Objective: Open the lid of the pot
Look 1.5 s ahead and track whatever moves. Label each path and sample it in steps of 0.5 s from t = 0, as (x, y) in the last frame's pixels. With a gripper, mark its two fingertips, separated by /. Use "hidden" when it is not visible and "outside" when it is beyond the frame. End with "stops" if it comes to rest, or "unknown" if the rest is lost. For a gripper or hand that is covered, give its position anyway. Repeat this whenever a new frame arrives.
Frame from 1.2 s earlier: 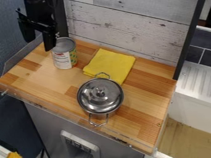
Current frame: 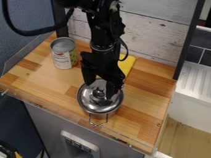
steel pot lid: (100, 95) (97, 96) (97, 81) (102, 59)
steel pot with two handles: (100, 99) (97, 100) (95, 100) (95, 100)
black robot gripper: (89, 85)/(109, 98) (90, 88)/(103, 96) (92, 75)/(100, 79) (98, 54)/(106, 57)

